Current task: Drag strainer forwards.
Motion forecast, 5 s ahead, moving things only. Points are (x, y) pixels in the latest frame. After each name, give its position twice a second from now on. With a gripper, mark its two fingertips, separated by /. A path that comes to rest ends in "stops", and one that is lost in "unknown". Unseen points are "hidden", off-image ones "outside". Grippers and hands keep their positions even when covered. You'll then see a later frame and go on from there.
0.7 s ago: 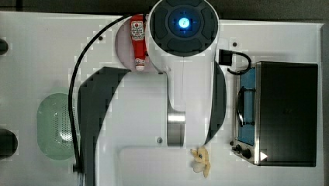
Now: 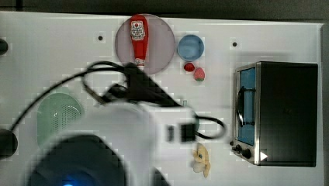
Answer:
green oval strainer: (61, 126) (61, 126) (61, 126) (61, 126) (61, 126) (60, 124) (58, 115) (57, 100) (56, 84) (56, 72) (56, 64)
gripper: (156, 124)/(126, 97) (92, 121)/(69, 102) (60, 132)/(47, 110) (58, 126)/(53, 103) (71, 124)/(71, 103) (64, 124)/(63, 103) (56, 113)/(55, 92) (56, 96)/(57, 75) (56, 80)/(57, 59) (55, 68)/(56, 47) (53, 56)/(56, 35)

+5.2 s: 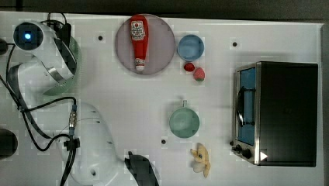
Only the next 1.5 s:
gripper: (55, 54)/(58, 32) (64, 43)/(59, 17) (95, 34)/(79, 9) (146, 43)/(128, 21)

